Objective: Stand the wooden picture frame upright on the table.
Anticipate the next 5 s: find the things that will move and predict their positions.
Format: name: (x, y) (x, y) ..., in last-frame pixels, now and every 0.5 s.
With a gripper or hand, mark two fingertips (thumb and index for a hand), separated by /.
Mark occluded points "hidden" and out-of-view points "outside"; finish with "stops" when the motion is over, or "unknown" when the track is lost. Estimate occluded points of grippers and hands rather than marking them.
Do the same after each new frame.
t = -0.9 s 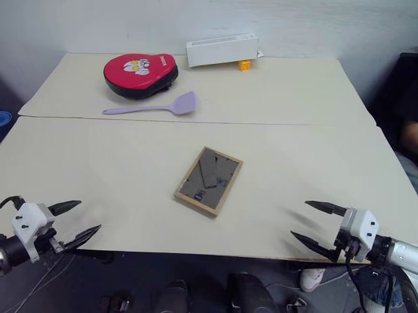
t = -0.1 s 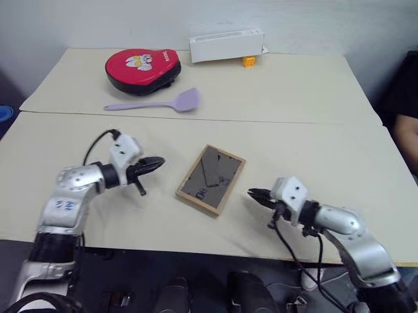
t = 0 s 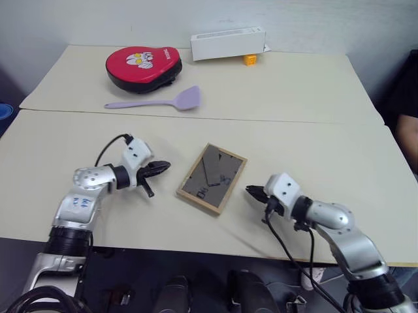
wooden picture frame: (212, 178) (212, 176) (214, 177) (215, 177) (215, 176) (211, 171) (207, 164) (209, 166) (210, 167) stops
left gripper: (170, 163)/(170, 165) (187, 181)/(187, 183) (172, 188)/(175, 192) (190, 187)/(196, 186) (207, 190)/(212, 187) (210, 193)/(215, 191) (203, 188)/(207, 192) (205, 190)/(209, 194) (206, 191)/(210, 195) stops
right gripper: (246, 186)/(246, 189) (236, 175)/(236, 177) (246, 183)/(245, 185) (241, 186)/(240, 187) (238, 188)/(238, 191) (236, 182)/(234, 190) (216, 146)/(208, 176) (208, 140)/(195, 170) (218, 146)/(208, 175) (221, 165)/(204, 196) (226, 171)/(219, 201)
human hand: outside outside (393, 104)/(383, 114) (393, 109)/(386, 119) (392, 111)/(386, 120) (387, 109)/(381, 117) (388, 109)/(381, 117) (388, 107)/(380, 115) (390, 103)/(380, 113) (388, 101)/(378, 111) (384, 100)/(375, 109)

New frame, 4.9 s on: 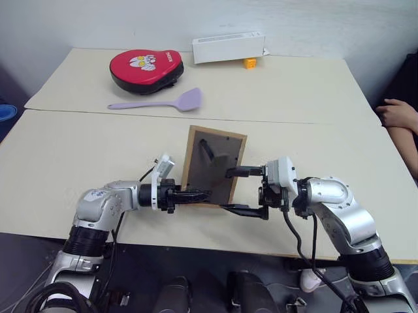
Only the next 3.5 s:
wooden picture frame: (214, 166) (214, 169) (214, 172) (219, 172) (227, 173) (265, 137) (267, 131) (268, 132)
left gripper: (208, 192)/(212, 195) (209, 192)/(213, 193) (209, 193)/(214, 191) (205, 190)/(210, 186) (166, 184)/(171, 179) (149, 155)/(161, 172) (160, 154)/(172, 181) (161, 156)/(172, 183)
right gripper: (225, 172)/(219, 206) (227, 167)/(222, 183) (229, 163)/(225, 160) (235, 158)/(232, 144) (243, 164)/(241, 148) (263, 156)/(256, 157) (259, 154)/(251, 159) (259, 158)/(247, 165)
human hand: (385, 100)/(376, 109) (382, 100)/(373, 108) (379, 99)/(371, 108) (378, 99)/(370, 107) (375, 98)/(367, 107) (380, 101)/(372, 110) stops

